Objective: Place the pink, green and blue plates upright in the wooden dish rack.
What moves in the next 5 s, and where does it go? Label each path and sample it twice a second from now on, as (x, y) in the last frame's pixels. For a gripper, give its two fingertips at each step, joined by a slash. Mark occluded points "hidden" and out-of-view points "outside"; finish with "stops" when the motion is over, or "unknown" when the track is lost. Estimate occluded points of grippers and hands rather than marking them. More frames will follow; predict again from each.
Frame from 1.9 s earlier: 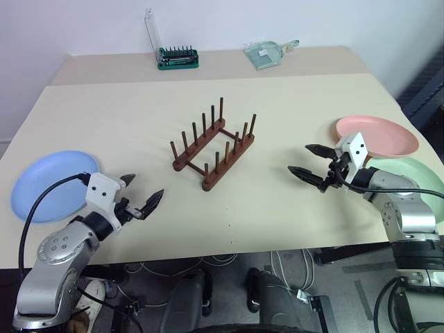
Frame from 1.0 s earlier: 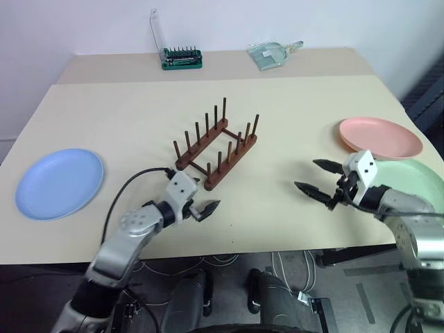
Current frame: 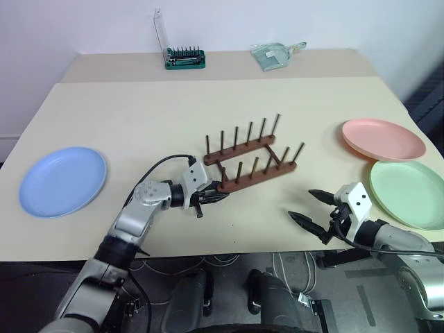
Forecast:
wooden dish rack: (251, 157) (255, 157) (259, 158) (255, 150) (255, 146) stops
pink plate: (384, 139) (382, 139) (381, 139) (377, 138) (376, 137) (374, 136) (375, 135) (373, 106) (314, 90) (301, 95) (299, 111)
green plate: (415, 195) (413, 194) (412, 194) (408, 191) (407, 191) stops
blue plate: (62, 182) (62, 182) (61, 183) (59, 184) (58, 185) (55, 186) stops
left gripper: (224, 183)/(230, 194) (229, 193)/(232, 200) (233, 203)/(235, 206) (229, 181)/(232, 184) (224, 173)/(226, 175) (228, 187)/(229, 189) (231, 191)/(232, 193) (231, 189)/(232, 191) stops
right gripper: (308, 191)/(288, 212) (301, 189)/(291, 201) (295, 187)/(293, 190) (284, 172)/(282, 175) (287, 173)/(285, 175) (340, 141)/(335, 148) (352, 136)/(349, 142) (356, 118)/(354, 123) (319, 78)/(316, 80) (312, 69)/(309, 71) (312, 80)/(309, 81)

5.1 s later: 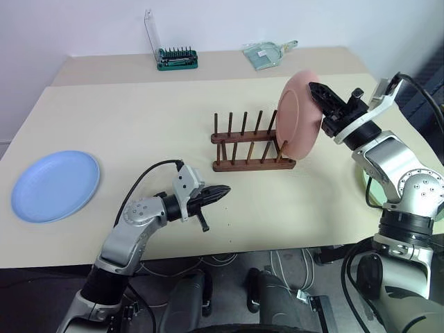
green plate: (404, 189) (410, 191) (413, 191) (407, 157) (419, 24) (274, 48) (263, 89) (265, 110) (266, 120) (266, 120) (261, 119)
left gripper: (230, 187)/(231, 189) (229, 187)/(230, 189) (234, 188)/(235, 190) (236, 189)/(237, 191) (235, 188)/(237, 190) (235, 186)/(236, 189) (233, 186)/(234, 188) (230, 187)/(231, 189) (229, 187)/(230, 189) (228, 185)/(229, 187) (119, 138)/(148, 140)
right gripper: (312, 83)/(309, 84) (379, 102)/(359, 108) (391, 162)/(366, 173) (380, 169)/(374, 175) (400, 45)/(384, 49) (295, 44)/(279, 48) (271, 81)/(265, 82) (269, 87)/(262, 88) (269, 79)/(260, 80) (285, 70)/(266, 72) (273, 70)/(252, 106)

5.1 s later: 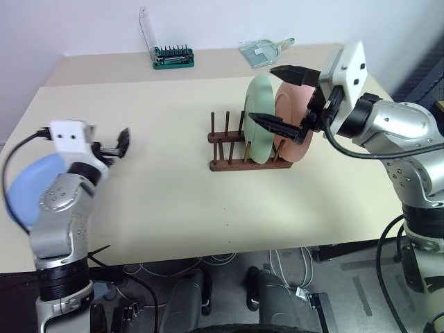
pink plate: (295, 118) (295, 118) (295, 117) (292, 117) (291, 117) (291, 117) (290, 117) (288, 116) (285, 116) stops
blue plate: (51, 189) (60, 172) (72, 150) (136, 78) (191, 41) (201, 39) (203, 39) (203, 23) (198, 26) (195, 72) (204, 93)
left gripper: (92, 126)/(128, 128) (47, 141)/(73, 143) (37, 147)/(45, 151) (85, 74)/(87, 75) (135, 29)/(139, 28) (142, 25)/(146, 23) (73, 16)/(98, 11) (40, 54)/(83, 52) (122, 142)/(155, 155) (164, 172)/(189, 192) (167, 170)/(191, 190)
right gripper: (270, 70)/(248, 114) (252, 87)/(236, 134) (238, 106)/(227, 151) (230, 92)/(219, 140) (220, 74)/(210, 122) (210, 89)/(208, 112) (206, 99)/(208, 105) (205, 72)/(200, 79) (204, 46)/(192, 53) (205, 70)/(195, 73) (208, 73)/(199, 75)

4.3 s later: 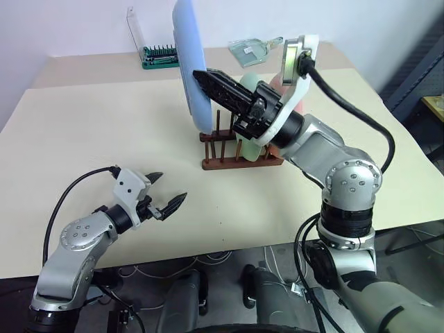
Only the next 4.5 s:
pink plate: (284, 115) (285, 115) (285, 115) (290, 115) (293, 115) (295, 115) (294, 115) (290, 115) stops
green plate: (250, 117) (256, 117) (261, 117) (266, 119) (269, 119) (271, 119) (271, 119) (257, 117) stops
blue plate: (192, 64) (200, 84) (209, 105) (213, 119) (216, 118) stops
left gripper: (163, 173)/(187, 193) (166, 171)/(190, 190) (168, 169)/(193, 188) (173, 168)/(198, 188) (189, 171)/(211, 194) (204, 174)/(224, 201) (208, 178)/(227, 204) (208, 176)/(228, 203) (207, 175)/(227, 200) (143, 179)/(167, 198)
right gripper: (204, 69)/(193, 72) (207, 72)/(197, 74) (209, 74)/(201, 76) (221, 77)/(210, 78) (253, 100)/(246, 102) (285, 123)/(282, 126) (290, 133)/(289, 136) (276, 128)/(275, 133) (284, 114)/(282, 118) (325, 156)/(323, 160)

